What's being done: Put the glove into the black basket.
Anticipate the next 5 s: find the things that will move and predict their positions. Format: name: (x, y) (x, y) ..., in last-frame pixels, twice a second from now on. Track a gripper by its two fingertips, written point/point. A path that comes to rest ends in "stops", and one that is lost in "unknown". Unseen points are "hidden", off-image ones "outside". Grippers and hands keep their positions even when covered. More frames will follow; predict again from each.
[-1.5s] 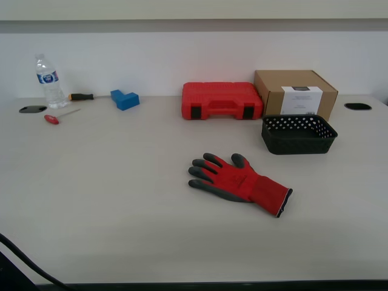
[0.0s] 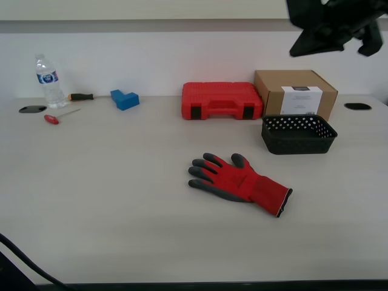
red and black work glove: (240, 184) (240, 184) (240, 184) (240, 184) (240, 183) (238, 181) (226, 116) (297, 81) (295, 98) (293, 115) (293, 121)
robot's right gripper: (289, 52)/(289, 52) (249, 122)/(249, 122) (240, 164)/(240, 164) (245, 162)/(254, 158) (243, 191)/(255, 181) (244, 184)/(244, 184) (235, 110)/(235, 110) (300, 76)/(300, 76) (297, 117)/(297, 116) (294, 113)/(302, 111) (296, 57)/(304, 55)

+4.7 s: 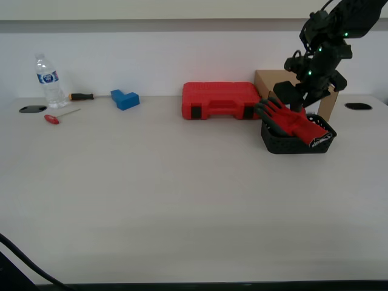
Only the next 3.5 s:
robot's right gripper: (290, 109)/(301, 107) (297, 53)/(305, 51) stops

